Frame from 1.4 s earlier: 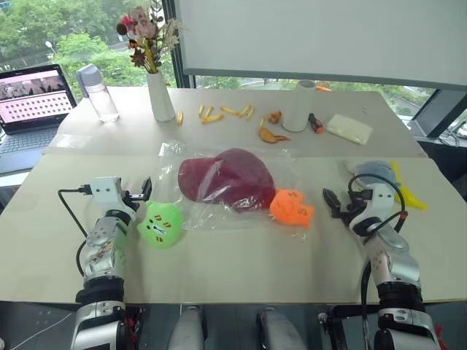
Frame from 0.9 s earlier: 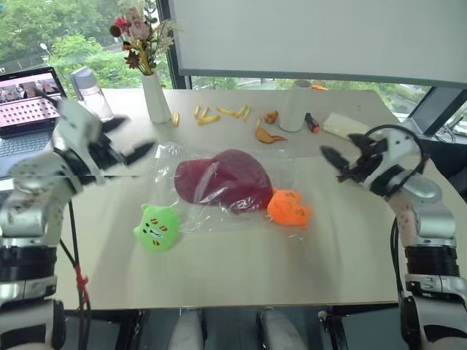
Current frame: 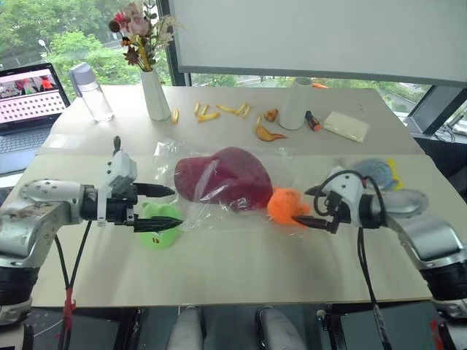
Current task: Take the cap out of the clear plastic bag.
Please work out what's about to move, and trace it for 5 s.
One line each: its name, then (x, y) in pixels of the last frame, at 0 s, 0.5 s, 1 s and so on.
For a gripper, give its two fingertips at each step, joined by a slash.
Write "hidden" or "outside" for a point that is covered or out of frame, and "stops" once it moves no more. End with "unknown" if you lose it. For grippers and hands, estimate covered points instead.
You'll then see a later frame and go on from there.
orange squishy toy: (289, 207) (305, 190) (321, 172) (372, 176) (422, 209) (414, 227) stops
green squishy toy: (159, 226) (159, 226) (159, 226) (159, 226) (159, 226) (159, 226) (159, 226) (159, 226) (164, 222) (167, 218) (97, 209)
red baseball cap: (227, 180) (227, 180) (227, 180) (227, 180) (227, 180) (227, 180) (227, 180) (227, 180) (227, 180) (227, 180) (211, 180)
clear plastic bag: (230, 187) (230, 187) (230, 187) (230, 187) (230, 187) (230, 187) (230, 187) (230, 187) (230, 187) (230, 187) (212, 186)
left gripper: (184, 222)/(176, 192) (196, 206)/(189, 176) (208, 191)/(203, 159) (221, 188)/(215, 156) (228, 188)/(222, 156) (225, 196)/(217, 166) (204, 182)/(193, 155) (157, 211)/(143, 181) (161, 221)/(146, 199) (171, 221)/(157, 211) (105, 209)/(89, 205)
right gripper: (291, 217)/(304, 192) (305, 201)/(317, 182) (318, 184)/(330, 172) (367, 186)/(380, 176) (417, 219)/(431, 206) (398, 227)/(425, 208) (329, 197)/(342, 171) (285, 213)/(287, 182) (276, 215)/(277, 183) (276, 214)/(277, 182) (273, 211)/(275, 180)

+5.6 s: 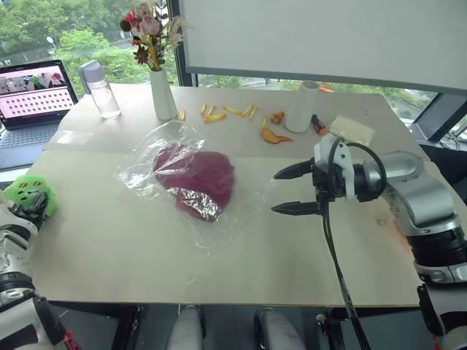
red baseball cap: (196, 181) (192, 181) (188, 182) (185, 182) (183, 181) (185, 180) (188, 186) (203, 192) (225, 177) (228, 174) (231, 175)
clear plastic bag: (194, 184) (190, 185) (186, 186) (184, 186) (180, 184) (179, 182) (182, 185) (200, 192) (222, 180) (227, 180) (231, 180)
left gripper: (43, 193)/(25, 198) (84, 191)/(65, 185) (126, 189)/(105, 172) (151, 206)/(136, 178) (155, 217)/(141, 186) (150, 219)/(134, 189) (152, 213)/(137, 181) (164, 203)/(149, 169) (178, 198)/(165, 166) (183, 195)/(173, 164) (191, 193)/(184, 162)
right gripper: (271, 209)/(273, 178) (256, 204)/(260, 173) (242, 200)/(248, 169) (216, 203)/(221, 169) (188, 210)/(196, 187) (191, 211)/(193, 201) (201, 207)/(203, 201) (227, 203)/(228, 194) (267, 167)/(262, 152) (292, 132)/(285, 118) (267, 201)/(274, 197)

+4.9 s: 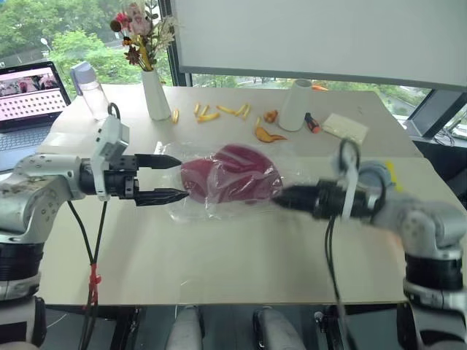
red baseball cap: (231, 175) (229, 175) (224, 171) (218, 166) (217, 192) (223, 175) (226, 170) stops
clear plastic bag: (231, 180) (228, 180) (224, 177) (218, 173) (218, 193) (227, 174) (229, 167) stops
left gripper: (189, 193)/(182, 163) (199, 190)/(192, 160) (198, 187)/(191, 156) (198, 187)/(188, 156) (198, 188)/(187, 159) (197, 188)/(186, 159) (199, 200)/(190, 170) (201, 217)/(196, 185) (227, 200)/(226, 179) (241, 166)/(244, 158) (231, 195)/(235, 168)
right gripper: (271, 199)/(277, 192) (250, 208)/(261, 216) (240, 184)/(251, 200) (240, 177)/(245, 184) (249, 189)/(252, 187) (263, 157)/(264, 139) (281, 161)/(294, 140) (277, 211)/(283, 181) (273, 228)/(277, 195) (248, 234)/(260, 212) (251, 238)/(264, 216)

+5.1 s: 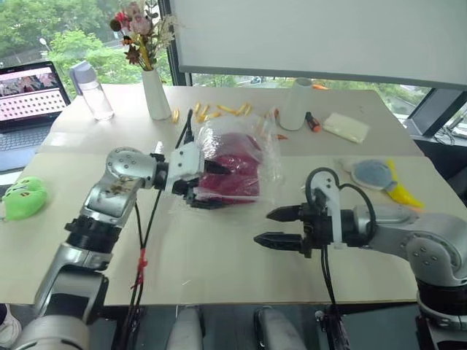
red baseball cap: (228, 170) (228, 170) (232, 169) (231, 168) (231, 168) (231, 166) (233, 165) (241, 164) (246, 163) (248, 160) (254, 175)
clear plastic bag: (231, 166) (231, 166) (234, 164) (233, 163) (233, 163) (233, 163) (234, 160) (238, 157) (242, 154) (243, 152) (247, 155)
left gripper: (228, 204)/(231, 172) (239, 199)/(240, 178) (244, 179)/(245, 165) (247, 174)/(250, 155) (236, 219)/(242, 183) (247, 209)/(250, 176) (245, 182)/(245, 178) (259, 163)/(259, 160) (264, 158)/(264, 155) (264, 159)/(264, 156) (266, 168)/(266, 166)
right gripper: (253, 238)/(266, 217) (253, 235)/(266, 212) (245, 231)/(260, 213) (232, 224)/(252, 214) (236, 231)/(254, 217) (246, 253)/(260, 236) (242, 240)/(256, 227) (231, 210)/(240, 206) (229, 192)/(242, 203) (239, 186)/(244, 193) (255, 202)/(258, 206)

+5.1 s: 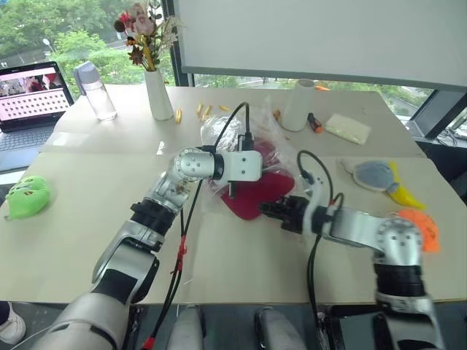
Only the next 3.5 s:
red baseball cap: (255, 179) (263, 241) (331, 197) (371, 97) (309, 149) (311, 165) stops
clear plastic bag: (248, 155) (249, 157) (237, 164) (215, 172) (202, 174) stops
left gripper: (266, 171)/(266, 168) (269, 177)/(269, 174) (244, 205)/(244, 202) (217, 217)/(217, 214) (207, 217)/(207, 214) (210, 216)/(210, 210) (203, 221)/(204, 201) (197, 217)/(201, 183)
right gripper: (258, 206)/(262, 210) (290, 281)/(296, 279) (358, 246)/(363, 244) (367, 153)/(371, 157) (304, 176)/(308, 182) (313, 205)/(322, 203) (318, 219)/(338, 209) (322, 204)/(343, 189)

